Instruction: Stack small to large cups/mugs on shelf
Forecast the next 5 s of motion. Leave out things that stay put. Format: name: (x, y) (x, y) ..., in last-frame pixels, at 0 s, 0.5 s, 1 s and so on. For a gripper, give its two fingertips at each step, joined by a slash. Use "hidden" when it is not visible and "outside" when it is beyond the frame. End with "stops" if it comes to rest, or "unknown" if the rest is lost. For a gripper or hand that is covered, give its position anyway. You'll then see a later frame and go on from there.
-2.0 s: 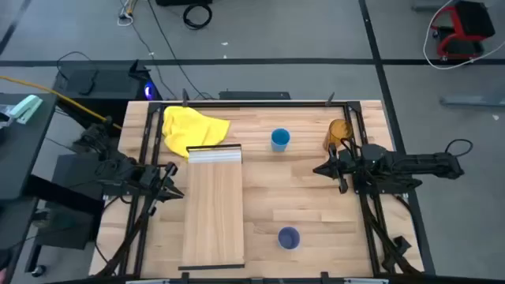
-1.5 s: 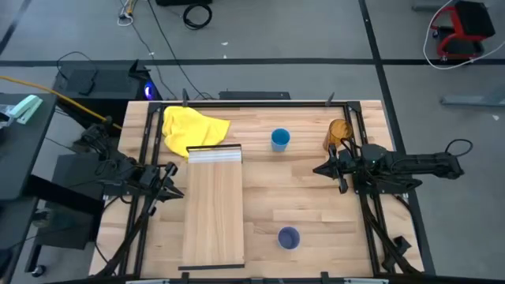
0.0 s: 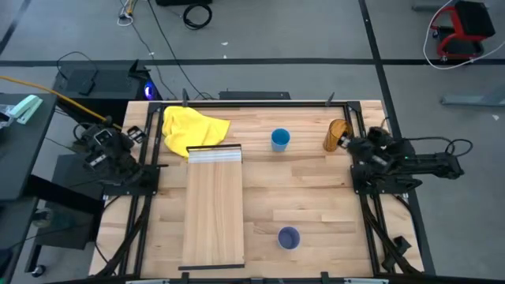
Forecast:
robot's left gripper: (120, 133)/(118, 135) (126, 139)/(125, 140) (132, 123)/(131, 125) (147, 106)/(147, 107) (151, 109)/(152, 111) (168, 116)/(169, 119) (208, 109)/(209, 111) (247, 82)/(248, 84) (271, 89)/(272, 91) (269, 97)/(270, 100) (264, 103)/(266, 106)
robot's right gripper: (350, 142)/(350, 142) (362, 138)/(362, 138) (359, 117)/(359, 117) (345, 105)/(346, 104) (362, 84)/(363, 84) (355, 85)/(356, 84) (355, 83)/(357, 83) (355, 84)/(357, 83) (349, 86)/(351, 85) (354, 86)/(358, 85) (346, 102)/(351, 101)

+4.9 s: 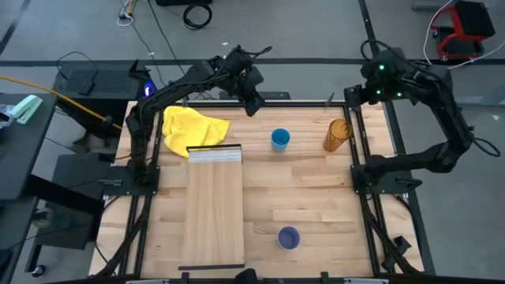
amber translucent tumbler: (337, 135) (337, 135) (337, 135) (337, 135) (337, 135) (338, 135) (338, 135) (338, 135) (337, 135) (336, 133) (328, 107)
robot's left gripper: (265, 102)/(266, 105) (263, 106)/(265, 108) (263, 106)/(265, 108) (264, 106)/(265, 109) (264, 106)/(265, 109) (263, 105)/(265, 108) (263, 105)/(265, 108) (261, 104)/(263, 107) (261, 104)/(262, 107) (257, 106)/(258, 109) (243, 106)/(245, 109)
robot's right gripper: (347, 97)/(351, 96) (346, 125)/(350, 125) (352, 130)/(357, 130) (348, 130)/(353, 130) (343, 128)/(348, 128) (346, 127)/(350, 126) (347, 128)/(352, 127) (345, 132)/(349, 131) (345, 131)/(348, 130) (345, 129)/(345, 129) (339, 103)/(339, 103)

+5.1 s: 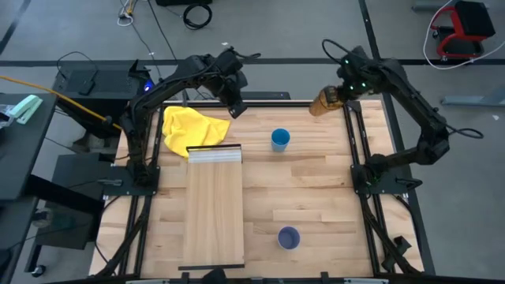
amber translucent tumbler: (326, 101) (294, 92) (267, 97) (256, 114) (256, 118) (257, 121) (256, 122) stops
robot's left gripper: (241, 105)/(242, 108) (226, 94)/(227, 97) (210, 94)/(212, 96) (207, 93)/(209, 95) (208, 91)/(210, 94) (209, 90)/(212, 92) (210, 89)/(213, 91) (210, 88)/(213, 91) (229, 90)/(231, 93) (242, 103)/(246, 108) (242, 101)/(247, 106)
robot's right gripper: (336, 98)/(336, 98) (304, 86)/(304, 86) (275, 92)/(275, 92) (263, 107)/(264, 107) (262, 111)/(263, 111) (263, 112)/(263, 112) (262, 114)/(262, 113) (257, 113)/(261, 110) (266, 100)/(269, 98) (290, 95)/(294, 92) (288, 115)/(291, 112)

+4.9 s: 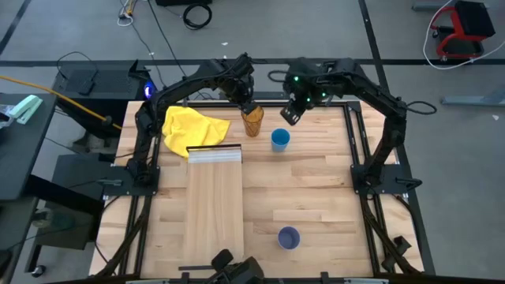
amber translucent tumbler: (252, 120) (252, 120) (252, 120) (252, 122) (251, 124) (241, 117) (227, 117) (215, 135) (204, 154) (199, 161) (199, 161)
robot's left gripper: (243, 102)/(248, 107) (239, 105)/(245, 109) (241, 112)/(247, 115) (242, 113)/(245, 114) (244, 112)/(245, 112) (229, 106)/(229, 106) (210, 101)/(211, 101) (189, 118)/(189, 118) (186, 143)/(186, 143) (186, 153)/(187, 153) (186, 148)/(187, 149)
robot's right gripper: (288, 111)/(292, 108) (287, 126)/(291, 122) (292, 127)/(295, 122) (292, 126)/(295, 122) (292, 126)/(295, 122) (297, 125)/(300, 120) (305, 121)/(308, 116) (318, 114)/(321, 110) (328, 122)/(332, 119) (320, 133)/(324, 129) (315, 136)/(319, 132)

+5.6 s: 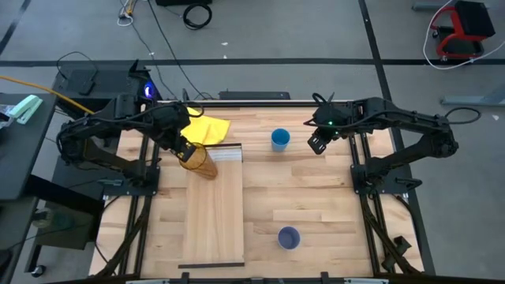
amber translucent tumbler: (198, 161) (200, 159) (204, 161) (207, 162) stops
robot's left gripper: (187, 150)/(188, 150) (189, 149)/(191, 151) (194, 149)/(197, 152) (198, 150)/(201, 152) (198, 151)/(201, 153) (192, 147)/(196, 150) (173, 147)/(177, 150) (170, 162)/(173, 164) stops
robot's right gripper: (312, 136)/(316, 132) (312, 136)/(316, 132) (312, 136)/(316, 132) (312, 136)/(316, 132) (312, 136)/(316, 132) (312, 139)/(315, 136) (304, 159)/(307, 156) (311, 200)/(313, 195) (305, 227)/(305, 221) (294, 231)/(295, 225) (293, 231)/(294, 226)

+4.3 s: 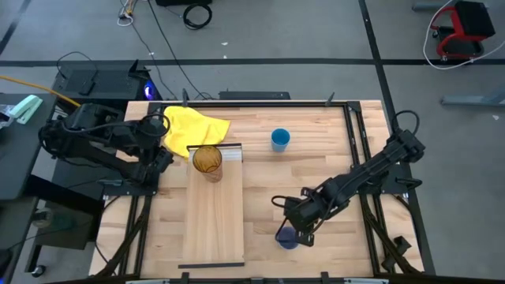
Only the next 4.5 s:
purple plastic cup: (289, 237) (289, 237) (289, 237) (290, 236) hidden hidden (256, 101) (253, 108) (249, 117) (245, 125)
robot's left gripper: (171, 160)/(173, 162) (171, 160)/(173, 162) (171, 160)/(173, 162) (171, 160)/(173, 162) (171, 160)/(173, 161) (172, 157)/(174, 158) (174, 138)/(175, 139) (175, 114)/(176, 115) (187, 114)/(188, 115) (192, 113)/(194, 114)
robot's right gripper: (297, 228)/(297, 223) (293, 231)/(294, 226) (292, 233)/(292, 228) (291, 232)/(291, 228) (288, 223)/(288, 223) (271, 165)/(271, 165) (268, 97)/(268, 97) (255, 107)/(255, 107) (250, 116)/(250, 116) (248, 119)/(248, 119)

